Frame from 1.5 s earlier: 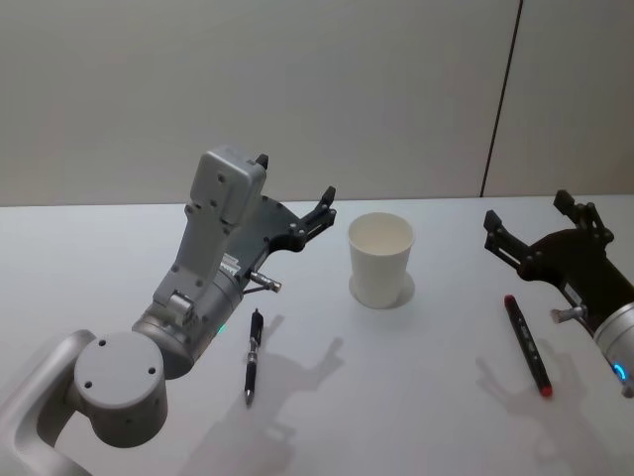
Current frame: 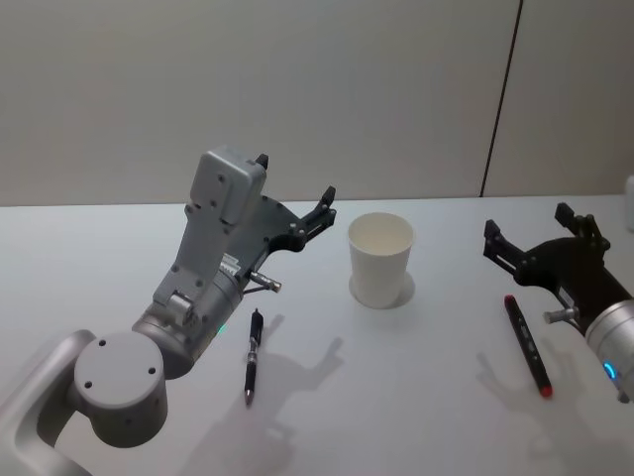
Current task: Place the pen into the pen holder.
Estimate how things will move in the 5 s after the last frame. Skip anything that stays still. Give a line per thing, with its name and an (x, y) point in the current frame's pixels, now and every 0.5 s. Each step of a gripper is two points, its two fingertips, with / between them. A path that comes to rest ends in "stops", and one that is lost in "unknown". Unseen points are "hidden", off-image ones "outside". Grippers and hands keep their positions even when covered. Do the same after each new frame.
black marker with red ends: (528, 345) (528, 345) (528, 345) (528, 345) (528, 345) (528, 345) (528, 345) (528, 345) (528, 345) (526, 345) (521, 332)
robot's right gripper: (487, 229)/(555, 211) (493, 242)/(560, 226) (497, 257)/(562, 243) (506, 269)/(569, 260) (504, 278)/(565, 271) (493, 291)/(553, 286) (487, 302)/(546, 298) (485, 310)/(543, 306) (492, 313)/(533, 311) (506, 316)/(519, 316) (502, 309)/(513, 308)

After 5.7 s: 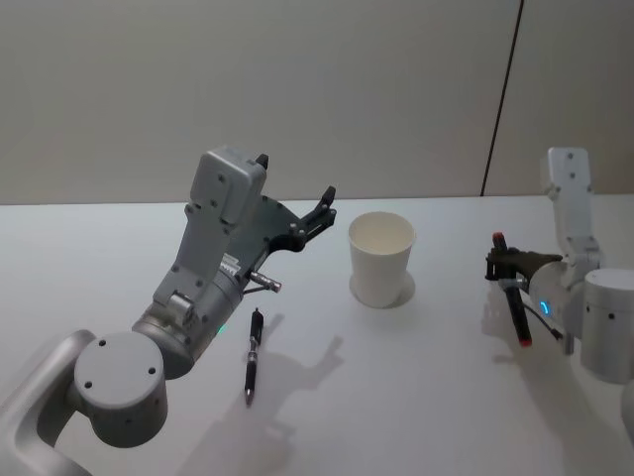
black marker with red ends: (512, 290) (499, 249) (485, 209) (458, 177) (428, 164) (408, 168) (393, 177) (385, 196) (378, 221) (373, 236) (368, 236)
robot's right gripper: (494, 258)/(506, 257) (487, 212)/(499, 211) (472, 170)/(484, 168) (444, 137)/(456, 134) (413, 128)/(425, 124) (393, 132)/(405, 128) (379, 142)/(390, 138) (370, 151)/(381, 148) (364, 163)/(375, 159) (354, 170)/(380, 160) (349, 174)/(400, 157)

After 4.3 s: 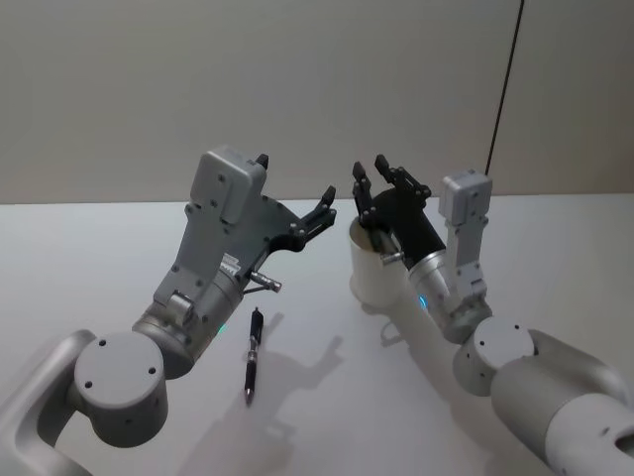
robot's left gripper: (263, 167)/(326, 199) (263, 167)/(326, 199) (263, 167)/(326, 199) (263, 167)/(326, 199) (263, 167)/(326, 199) (263, 167)/(326, 199) (263, 167)/(326, 199) (263, 167)/(326, 199) (263, 167)/(326, 199) (260, 170)/(323, 202) (245, 197)/(309, 219)
robot's right gripper: (358, 168)/(376, 162) (350, 172)/(391, 158) (357, 171)/(412, 153) (390, 163)/(445, 149) (438, 163)/(497, 149) (480, 179)/(542, 163) (519, 201)/(582, 184) (547, 218)/(612, 199) (562, 224)/(628, 204) (566, 225)/(632, 205) (568, 225)/outside

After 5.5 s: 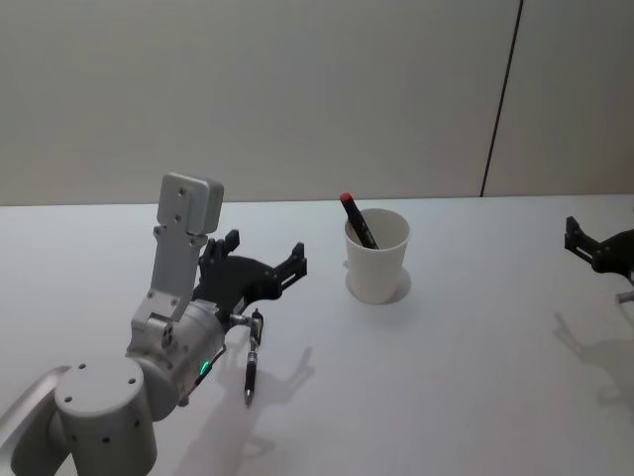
black and silver ballpoint pen: (253, 356) (253, 356) (253, 356) (253, 356) (253, 356) (253, 356) (253, 356) (256, 355) (256, 350) (254, 326) (254, 282)
robot's left gripper: (236, 243)/(298, 258) (230, 290)/(289, 303) (224, 330)/(281, 344) (212, 349)/(268, 364) (208, 358)/(264, 373) (212, 362)/(268, 377) (224, 366)/(265, 377) (240, 375)/(256, 379) (244, 377)/(252, 379) (239, 350)/(247, 352) (239, 308)/(248, 310)

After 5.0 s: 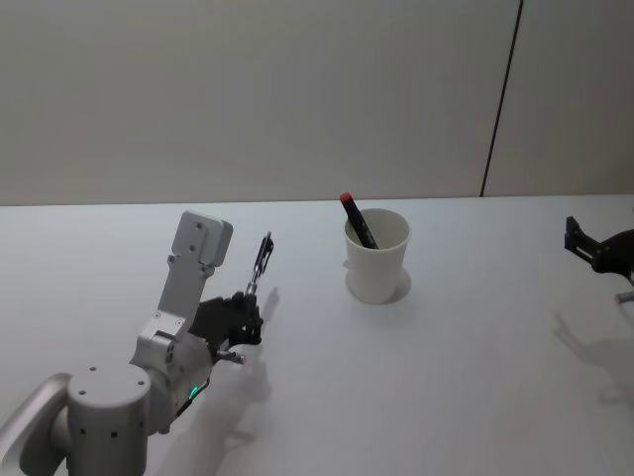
black and silver ballpoint pen: (254, 282) (281, 243) (320, 218) (374, 212) (418, 224) (448, 240) (463, 252) (468, 257) stops
robot's left gripper: (239, 308)/(248, 310) (263, 271)/(271, 275) (301, 247)/(309, 252) (348, 240)/(355, 246) (392, 248)/(398, 255) (422, 263)/(428, 270) (435, 273)/(440, 281) (440, 277)/(444, 285) stops
robot's right gripper: (568, 226)/outside (568, 226)/outside (568, 226)/outside (568, 226)/outside (568, 226)/outside (568, 226)/outside (568, 226)/outside (567, 225)/(632, 205) (566, 224)/(631, 205) (565, 236)/(624, 219) (560, 261)/(609, 245)

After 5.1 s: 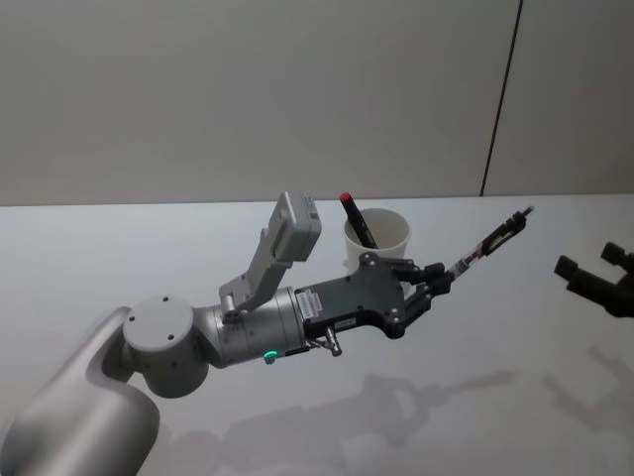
robot's left gripper: (441, 278)/(446, 286) (441, 278)/(446, 286) (441, 278)/(446, 286) (441, 278)/(446, 286) (441, 278)/(446, 286) (441, 278)/(446, 286) (441, 278)/(446, 286) (441, 278)/(446, 286) (441, 278)/(446, 286) (440, 278)/(446, 287) (438, 265)/(457, 299)
robot's right gripper: (558, 267)/(604, 251) (555, 281)/(592, 268) (544, 277)/(576, 268) (522, 265)/(554, 263) (499, 249)/(533, 253) (480, 235)/(515, 244) (472, 230)/(504, 240) (478, 227)/(494, 233) (489, 222)/(495, 224) (494, 216)/(499, 218) (494, 216)/(499, 218)

